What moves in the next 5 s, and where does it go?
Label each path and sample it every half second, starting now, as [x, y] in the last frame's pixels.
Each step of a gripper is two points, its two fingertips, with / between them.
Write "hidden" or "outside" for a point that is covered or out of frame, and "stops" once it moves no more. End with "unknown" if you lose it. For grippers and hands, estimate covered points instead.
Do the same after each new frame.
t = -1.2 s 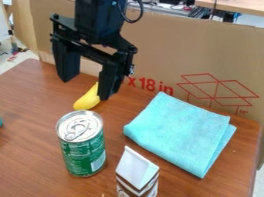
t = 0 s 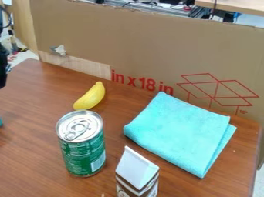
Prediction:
teal plastic cup: [0, 121] [0, 121] [0, 121] [0, 121] [0, 121] [0, 121] [0, 121] [0, 123] [4, 104] [11, 82] [25, 69]
black robot gripper: [0, 75]/[0, 88] outside outside outside outside outside [0, 107]/[10, 114] [0, 111]/[10, 120] [3, 93]/[10, 99] [8, 71]/[14, 75] [24, 60]/[28, 63]

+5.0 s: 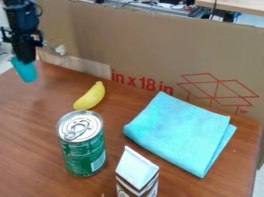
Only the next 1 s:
teal plastic cup: [25, 69] [30, 82] [30, 81]
black robot gripper: [24, 60]/[28, 63] [28, 73]/[33, 76] [24, 68]/[33, 70]

